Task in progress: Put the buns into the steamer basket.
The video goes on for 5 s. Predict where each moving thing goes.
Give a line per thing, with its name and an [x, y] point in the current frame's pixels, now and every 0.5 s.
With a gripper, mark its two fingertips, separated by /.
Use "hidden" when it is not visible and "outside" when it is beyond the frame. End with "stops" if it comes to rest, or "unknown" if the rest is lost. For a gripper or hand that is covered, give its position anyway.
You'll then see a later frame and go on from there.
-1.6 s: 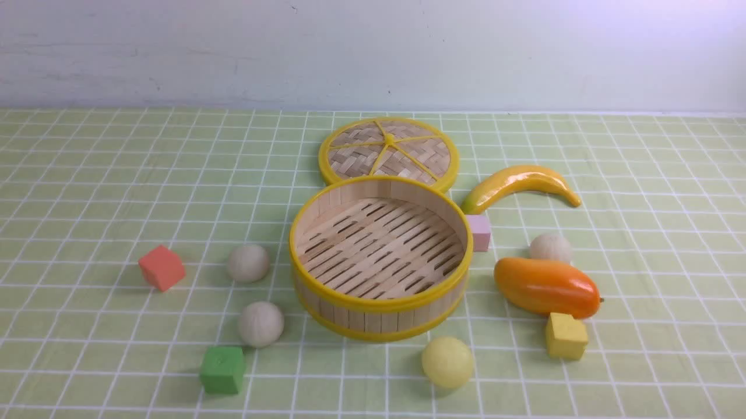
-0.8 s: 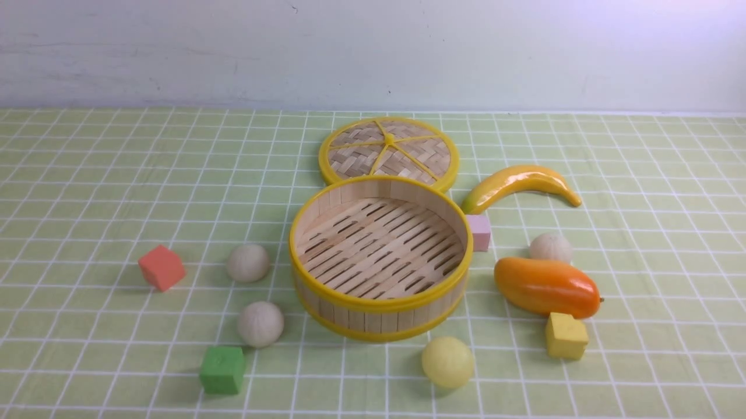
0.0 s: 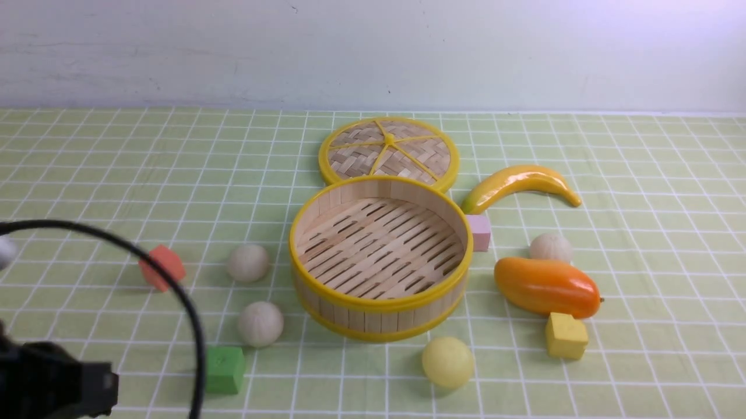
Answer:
white bun: [261, 324] [261, 324] [261, 324] [261, 324] [261, 326] [299, 304] [337, 282] [352, 274] stops
white bun: [248, 263] hidden hidden hidden hidden hidden [248, 263] [248, 263] [248, 263] [269, 249] [304, 227]
robot's left gripper: [101, 389]/[101, 389] [237, 317]/[237, 317] [233, 306]/[255, 312] [250, 307]/[274, 315] [264, 317]/[267, 318] [319, 235]/[320, 235] [343, 262]/[363, 270] [223, 237]/[242, 242] [236, 244]/[262, 248] [239, 251]/[263, 256] [253, 223]/[254, 223]

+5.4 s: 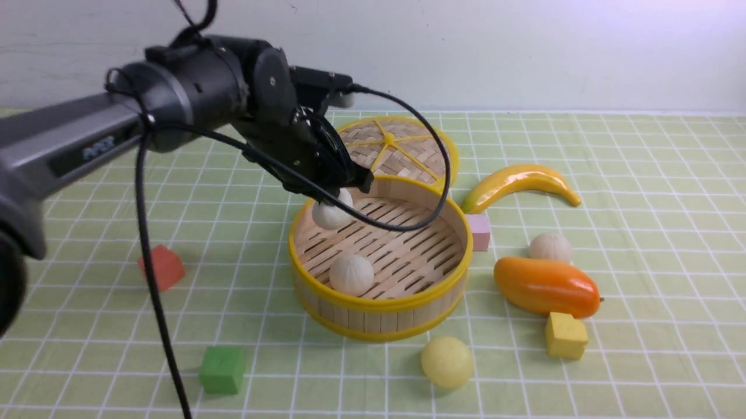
white bun: [332, 208] [330, 226] stops
yellow bun: [448, 362] [448, 362] [448, 362] [448, 362] [448, 362] [448, 362] [448, 362] [448, 364] [444, 351] [428, 304] [414, 266]
robot's left gripper: [335, 195]/[335, 195] [317, 204]/[347, 212] [267, 127]/[267, 127] [96, 325]/[96, 325] [64, 390]/[64, 390] stops
robot's right gripper: outside outside outside outside outside [599, 370]/[606, 368] [450, 354]/[476, 342] [429, 354]/[457, 343] [455, 352]/[457, 352] [409, 236]/[412, 235] [402, 250]/[440, 241]

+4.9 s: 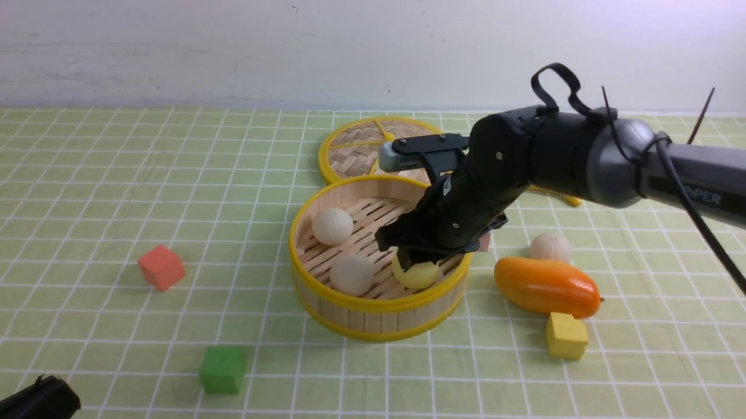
white bun: [550, 250] [550, 250] [550, 250] [550, 251] [456, 202] [409, 208] [392, 221] stops
robot's right gripper: [400, 259]/[425, 254] [532, 201]/[576, 195] [534, 227]/[570, 227] [543, 236]/[556, 235] [475, 172]/[477, 172] [388, 207]/[399, 206] [450, 147]/[490, 140] [671, 263]/[676, 261] outside outside outside

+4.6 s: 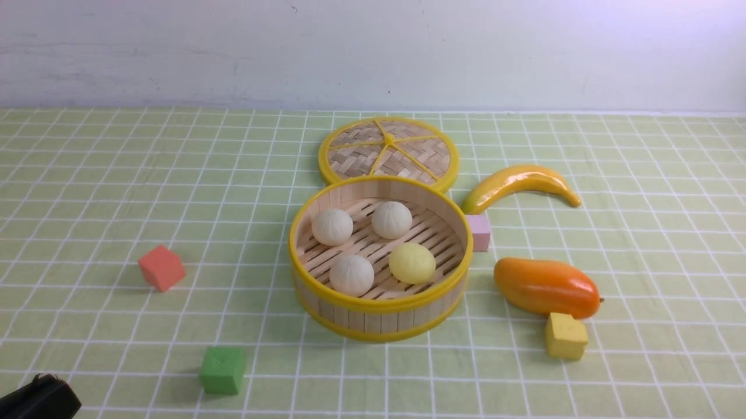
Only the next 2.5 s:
robot's left gripper: [59, 389]/[66, 393] [59, 389]/[66, 393] outside outside stops

